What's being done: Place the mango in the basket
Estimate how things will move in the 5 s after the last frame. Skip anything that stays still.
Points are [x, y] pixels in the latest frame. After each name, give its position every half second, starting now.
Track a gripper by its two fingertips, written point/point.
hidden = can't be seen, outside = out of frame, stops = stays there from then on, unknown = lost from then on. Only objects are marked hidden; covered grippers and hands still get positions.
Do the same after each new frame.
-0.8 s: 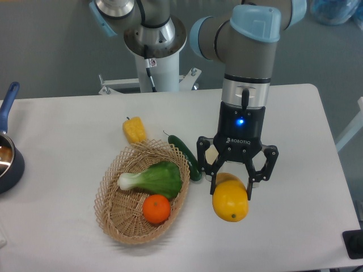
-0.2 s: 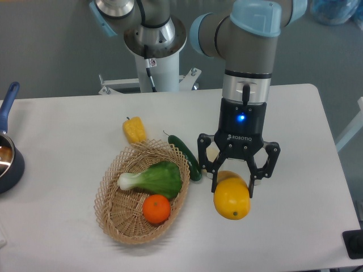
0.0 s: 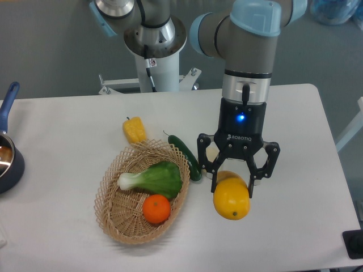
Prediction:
yellow mango: [231, 196] [227, 202] [207, 205] [181, 207] [149, 204] [134, 207] [128, 210] [124, 212] [121, 213] [123, 213] [125, 212]
gripper: [246, 194]/[228, 192] [242, 200]/[225, 198] [238, 204]/[221, 202] [196, 207]/[181, 207] [162, 202]/[150, 198] [150, 208]/[138, 205] [143, 210]/[131, 208] [139, 211]/[125, 208] [141, 213]/[124, 210] [148, 215]/[116, 208] [158, 216]/[121, 211]

